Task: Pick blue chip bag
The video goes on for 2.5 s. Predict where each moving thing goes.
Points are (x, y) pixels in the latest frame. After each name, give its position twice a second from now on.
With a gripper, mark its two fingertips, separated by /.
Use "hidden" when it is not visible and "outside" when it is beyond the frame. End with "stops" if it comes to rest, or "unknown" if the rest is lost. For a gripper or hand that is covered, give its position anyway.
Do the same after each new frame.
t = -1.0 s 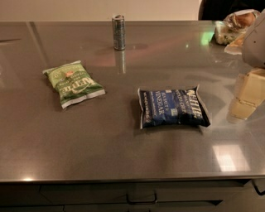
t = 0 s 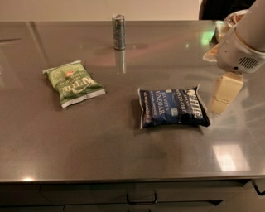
blue chip bag: (173, 108) (173, 108) (173, 108) (171, 107) (167, 101) (163, 94)
robot gripper: (213, 115)/(205, 58) (203, 122)/(195, 72) (195, 127)/(187, 81) (188, 124)/(182, 89) (185, 115)/(180, 91) (183, 103)/(179, 88)

